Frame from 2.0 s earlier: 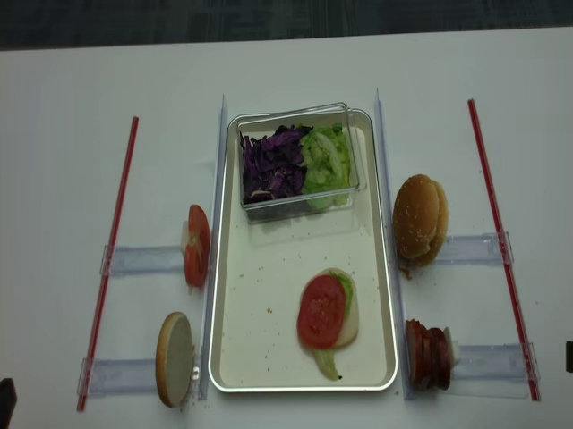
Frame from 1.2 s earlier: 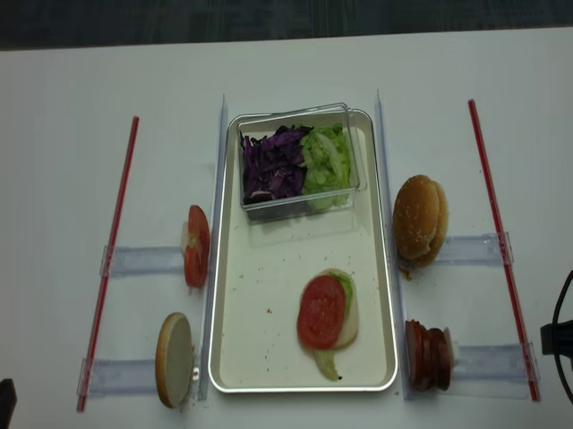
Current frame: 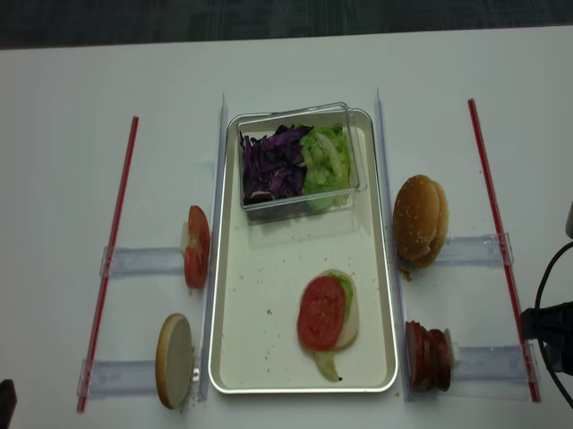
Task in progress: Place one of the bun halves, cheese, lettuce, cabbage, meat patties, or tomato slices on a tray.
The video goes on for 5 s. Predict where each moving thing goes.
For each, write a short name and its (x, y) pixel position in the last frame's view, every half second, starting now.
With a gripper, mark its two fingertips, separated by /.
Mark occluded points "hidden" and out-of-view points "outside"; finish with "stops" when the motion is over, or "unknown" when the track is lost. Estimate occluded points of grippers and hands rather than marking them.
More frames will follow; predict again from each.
right gripper: (552, 369)/(565, 370) (555, 371)/(568, 372) (536, 372)/(550, 373) (513, 373)/(527, 374) (478, 346)/(491, 347) (446, 343)/(459, 345) (417, 342)/(429, 344) (404, 345)/(417, 347) (405, 352)/(418, 354) (408, 357)/(421, 359) (411, 361)/(423, 362)

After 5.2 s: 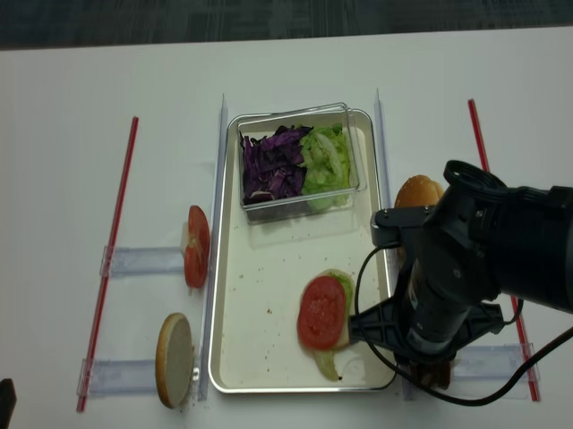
round pink meat slice: (418, 354) (418, 354) (418, 346) (416, 329) (410, 306) (398, 296) (374, 292) (352, 286) (335, 285) (315, 289) (311, 298)
right gripper: (413, 361)/(424, 362) (415, 361)/(422, 361) (415, 349)/(422, 349) (412, 332)/(419, 332) (407, 309)/(414, 309) (394, 299)/(401, 299) (370, 295)/(377, 295) (348, 289)/(355, 289) (332, 287)/(339, 288) (312, 290)/(319, 292) (310, 301)/(317, 303)

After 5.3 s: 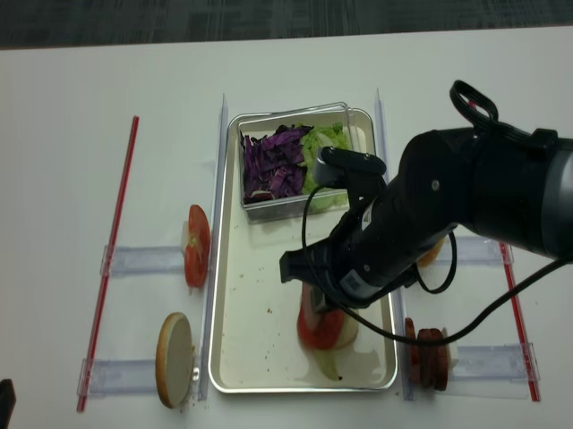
round pink meat slice: (310, 303) (307, 303) (312, 301) (317, 298) (322, 298) (323, 306) (323, 305) (323, 305) (324, 306) (328, 309) (332, 310)
right gripper: (309, 307)/(315, 309) (306, 311)/(312, 311) (312, 308)/(316, 307) (318, 305)/(320, 302) (323, 305)/(324, 300) (325, 312)/(326, 308) (326, 312)/(327, 307) (327, 313)/(327, 307) (329, 315)/(326, 307) (339, 318)/(333, 306) (353, 314)/(344, 302)

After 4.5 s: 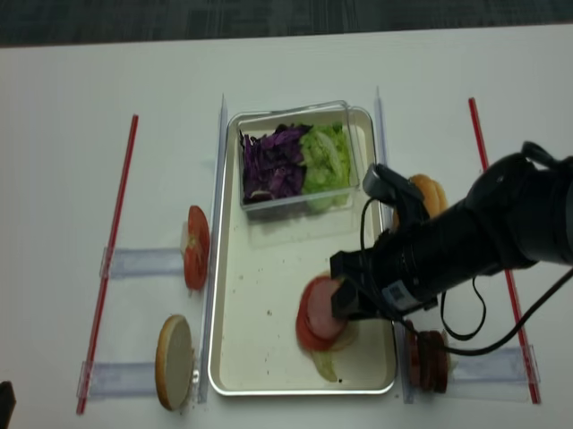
right gripper: (339, 318)/(333, 306) (354, 314)/(344, 301) (354, 306)/(343, 293) (352, 294)/(340, 282) (389, 298)/(377, 290) (427, 302)/(413, 298) (444, 302)/(430, 299) (465, 292)/(450, 291) (495, 280)/(481, 280) (527, 273)/(513, 273) (542, 273)/(527, 273)

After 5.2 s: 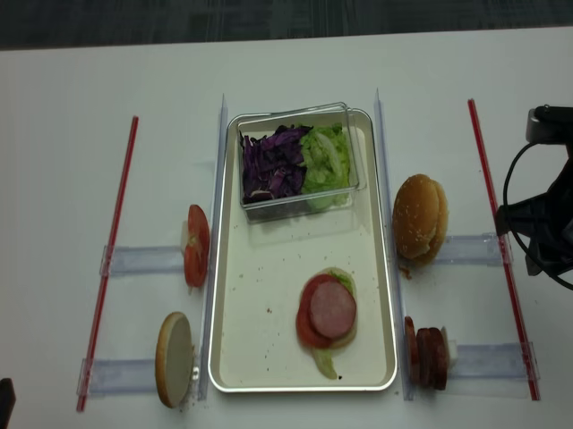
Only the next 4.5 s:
right gripper: (543, 273)/(528, 273) (551, 276)/(536, 276) (542, 288)/(528, 288) (550, 306)/(536, 306) (562, 329)/(548, 328) (571, 349)/(560, 349) outside outside outside outside

